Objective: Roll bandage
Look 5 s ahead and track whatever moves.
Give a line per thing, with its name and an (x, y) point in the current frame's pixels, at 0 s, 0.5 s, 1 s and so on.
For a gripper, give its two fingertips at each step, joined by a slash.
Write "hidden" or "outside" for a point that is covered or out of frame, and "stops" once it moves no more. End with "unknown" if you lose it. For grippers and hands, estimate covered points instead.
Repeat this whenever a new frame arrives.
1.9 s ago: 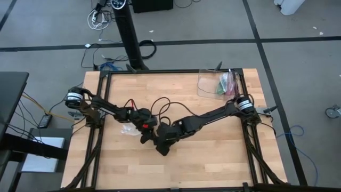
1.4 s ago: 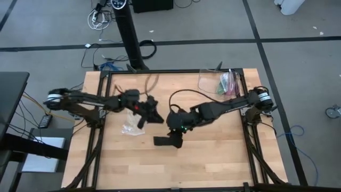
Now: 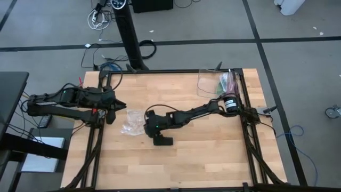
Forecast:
clear zip bag: (134, 123) (134, 123) (134, 123) (134, 123) (132, 122) (131, 121) (131, 121) (132, 115) (140, 96) (151, 87) (157, 88)
robot's left gripper: (127, 105)/(127, 107) (126, 106)/(126, 108) (127, 106)/(127, 108) (126, 106)/(127, 108) (127, 106)/(127, 108) (127, 106)/(128, 108) (129, 106)/(129, 108) (130, 92)/(130, 94) (122, 78)/(123, 81) (134, 76)/(135, 82) (137, 70)/(139, 75)
robot's right gripper: (146, 131)/(144, 125) (145, 133)/(143, 127) (145, 132)/(142, 127) (144, 133)/(141, 129) (143, 133)/(141, 130) (141, 133)/(139, 129) (139, 131)/(139, 131) (138, 118)/(138, 118) (151, 88)/(151, 88) (169, 74)/(169, 74) (179, 77)/(179, 77)

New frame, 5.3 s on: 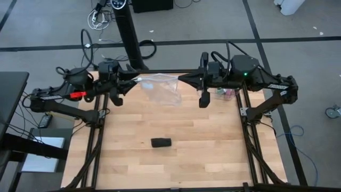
clear zip bag: (161, 90) (161, 89) (163, 90) (165, 92) (164, 93) (162, 95) (164, 97) (164, 99) (166, 100) (160, 93) (149, 89)
robot's left gripper: (139, 73)/(140, 79) (136, 75)/(136, 81) (141, 77)/(140, 83) (147, 85)/(147, 85) (145, 85)/(145, 85) (146, 86)/(146, 86) (147, 89)/(147, 89) (156, 93)/(156, 93) (157, 94)/(157, 94) (149, 92)/(149, 92) (136, 85)/(136, 85)
robot's right gripper: (178, 78)/(178, 78) (180, 78)/(180, 78) (180, 79)/(180, 79) (179, 81)/(179, 81) (188, 74)/(189, 70) (177, 92)/(177, 87) (176, 87)/(176, 87) (166, 94)/(166, 94) (169, 97)/(169, 97) (190, 94)/(191, 88) (176, 132)/(176, 125)

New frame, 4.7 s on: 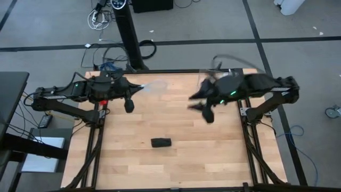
black bandage roll: (161, 142) (161, 142) (162, 137) (163, 133) (174, 106) (177, 100) (177, 101) (177, 102) (176, 105) (174, 103) (171, 104)
clear zip bag: (154, 89) (146, 90) (146, 95) (145, 96) (147, 100) (151, 101) (155, 101) (159, 101) (162, 103) (162, 102) (160, 105)
robot's left gripper: (144, 87)/(144, 87) (136, 88)/(136, 88) (136, 92)/(136, 92) (135, 92)/(135, 93) (140, 98)/(140, 98) (150, 99)/(150, 99) (152, 100)/(152, 100) (155, 98)/(155, 98) (162, 100)/(162, 100) (164, 101)/(164, 101) (162, 103)/(162, 104)
robot's right gripper: (188, 106)/(189, 98) (170, 141)/(171, 134) (162, 147)/(164, 138) (166, 139)/(166, 138) (179, 111)/(179, 109) (183, 112)/(183, 110) (182, 107)/(182, 105) (184, 107)/(184, 105) (181, 112)/(181, 110) (183, 108)/(183, 106) (177, 109)/(178, 107)

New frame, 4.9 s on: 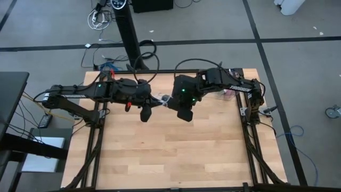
black bandage roll: (172, 103) (170, 104) (168, 107) (165, 110) (175, 115) (175, 107) (164, 87) (157, 85) (155, 86) (152, 86) (150, 86)
clear zip bag: (160, 104) (159, 110) (157, 112) (155, 115) (161, 125) (158, 113) (155, 99) (151, 96) (148, 95) (146, 93) (143, 91)
robot's left gripper: (162, 103)/(162, 103) (166, 107)/(166, 107) (161, 114)/(161, 114) (162, 116)/(162, 116) (162, 115)/(162, 116) (159, 107)/(158, 107) (145, 89)/(145, 89) (141, 87)/(141, 88) (138, 87)/(138, 87) (131, 84)/(131, 84) (132, 83)/(132, 83)
robot's right gripper: (178, 109)/(179, 107) (175, 109)/(175, 107) (179, 115)/(179, 113) (172, 116)/(171, 111) (181, 115)/(179, 107) (195, 96)/(194, 87) (177, 97)/(177, 87) (175, 89)/(176, 79) (168, 91)/(168, 80) (169, 83)/(169, 83) (171, 82)/(171, 79)

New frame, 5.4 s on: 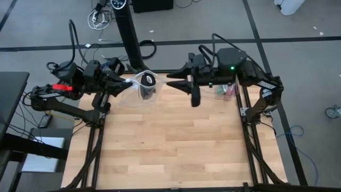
black bandage roll: (148, 86) (157, 86) (165, 89) (162, 96) (160, 101) (159, 106) (157, 111) (159, 113) stops
clear zip bag: (142, 90) (150, 86) (160, 85) (161, 90) (161, 96) (160, 102) (160, 108) (161, 110) stops
robot's left gripper: (131, 83)/(131, 83) (131, 82)/(131, 82) (137, 85)/(137, 85) (145, 91)/(145, 91) (145, 92)/(145, 92) (147, 96)/(147, 97) (153, 104)/(153, 104) stops
robot's right gripper: (167, 84)/(167, 77) (161, 79)/(161, 79) (168, 76)/(168, 76) (168, 83)/(168, 83) (172, 83)/(172, 83) (174, 79)/(175, 74) (163, 101)/(163, 97) (158, 105)/(159, 100) (155, 106)/(156, 103) (157, 106)/(157, 105) (163, 107)/(163, 106)

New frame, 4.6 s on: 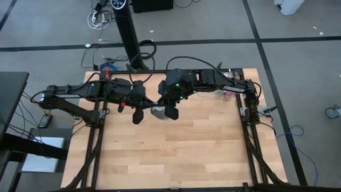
black bandage roll: (160, 113) (161, 114) (160, 117) (158, 114) (157, 112) (156, 112) (155, 112) (164, 107) (172, 103) (194, 80) (219, 80)
clear zip bag: (161, 111) (162, 111) (161, 114) (161, 112) (161, 110) (160, 110) (159, 109) (166, 104) (173, 100) (195, 74) (219, 79)
robot's left gripper: (156, 104)/(156, 104) (155, 103)/(155, 103) (155, 103)/(155, 103) (153, 103)/(153, 103) (151, 102)/(151, 102) (149, 100)/(149, 101) (149, 101)/(149, 101) (155, 102)/(155, 102) (154, 97)/(154, 97) (146, 86)/(149, 90) (142, 83)/(145, 88)
robot's right gripper: (158, 106)/(158, 105) (163, 108)/(163, 107) (169, 110)/(170, 109) (175, 111)/(175, 110) (180, 110)/(180, 109) (184, 109)/(185, 106) (176, 103)/(177, 96) (168, 107)/(168, 102) (174, 98)/(174, 98) (197, 71)/(197, 71) (217, 69)/(217, 69)

